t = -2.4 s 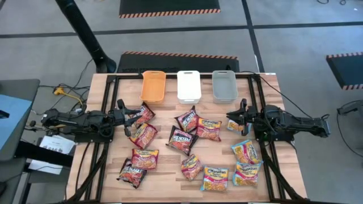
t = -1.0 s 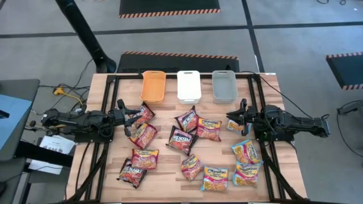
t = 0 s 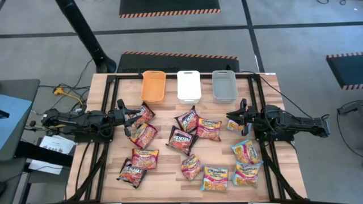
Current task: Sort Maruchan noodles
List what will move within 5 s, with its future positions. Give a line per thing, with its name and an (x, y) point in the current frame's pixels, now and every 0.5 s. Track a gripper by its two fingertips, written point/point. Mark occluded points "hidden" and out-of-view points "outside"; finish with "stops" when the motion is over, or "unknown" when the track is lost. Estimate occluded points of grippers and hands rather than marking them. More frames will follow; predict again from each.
robot's right gripper: (227, 117)/(227, 114) (227, 116)/(227, 114) (227, 117)/(227, 114) (227, 116)/(227, 114) (227, 116)/(227, 113) (227, 115)/(227, 112) (227, 113)/(228, 108) (240, 104)/(241, 95) (261, 98)/(261, 87) (235, 96)/(236, 85) (219, 105)/(221, 97)

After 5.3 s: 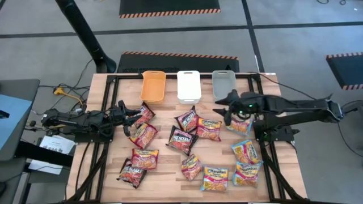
red Maruchan noodle packet: (209, 129) (209, 130) (208, 130) (208, 130) (207, 130) (210, 131) (212, 132) (212, 127) (206, 116) (200, 94) (195, 73)
robot's right gripper: (212, 110)/(215, 103) (207, 117)/(210, 110) (207, 123)/(210, 116) (207, 128)/(210, 121) (208, 129)/(209, 127) (208, 129)/(209, 129) (208, 127)/(208, 127) (208, 121)/(208, 121) (202, 110)/(202, 110) (197, 90)/(197, 90) (195, 64)/(195, 64)

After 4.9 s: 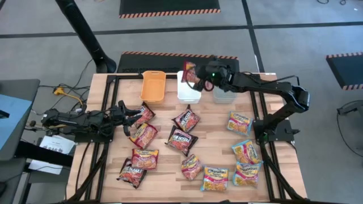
red Maruchan noodle packet: (196, 73) (193, 71) (191, 68) (191, 67) (191, 66) (191, 67) (190, 72) (189, 75) stops
robot's right gripper: (195, 68)/(195, 68) (194, 54)/(195, 54) (188, 62)/(188, 61) (187, 68)/(187, 68) (188, 65)/(188, 65) (189, 62)/(189, 61) (188, 68)/(188, 68) (186, 71)/(186, 70) (187, 73)/(188, 70) (185, 73)/(186, 70) (186, 88)/(187, 85)

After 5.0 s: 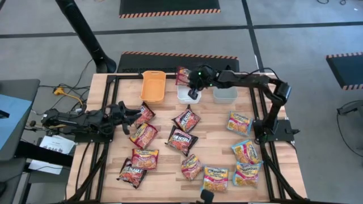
robot's left gripper: (141, 111)/(141, 114) (132, 103)/(132, 108) (124, 95)/(126, 99) (135, 87)/(138, 92) (152, 74)/(155, 78) (166, 70)/(168, 73) (180, 74)/(181, 77) (184, 72)/(186, 75) (183, 79)/(184, 81) (183, 81)/(184, 84) (184, 82)/(185, 84)
robot's right gripper: (187, 87)/(188, 84) (179, 97)/(180, 94) (174, 93)/(174, 90) (184, 90)/(184, 86) (189, 82)/(189, 78) (196, 80)/(197, 76) (197, 82)/(198, 78) stops

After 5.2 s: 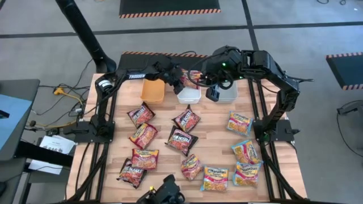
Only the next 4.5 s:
robot's left gripper: (183, 85)/(185, 87) (180, 88)/(180, 90) (175, 94)/(176, 96) (171, 106)/(170, 109) (158, 109)/(159, 112) (154, 109)/(154, 113) stops
robot's right gripper: (199, 83)/(200, 79) (203, 87)/(204, 83) (206, 98)/(207, 94) (207, 113)/(208, 109) (204, 124)/(204, 120) (193, 135)/(193, 131) (186, 130)/(186, 127) (186, 124)/(185, 118) (184, 139)/(184, 129) (184, 142)/(184, 133)

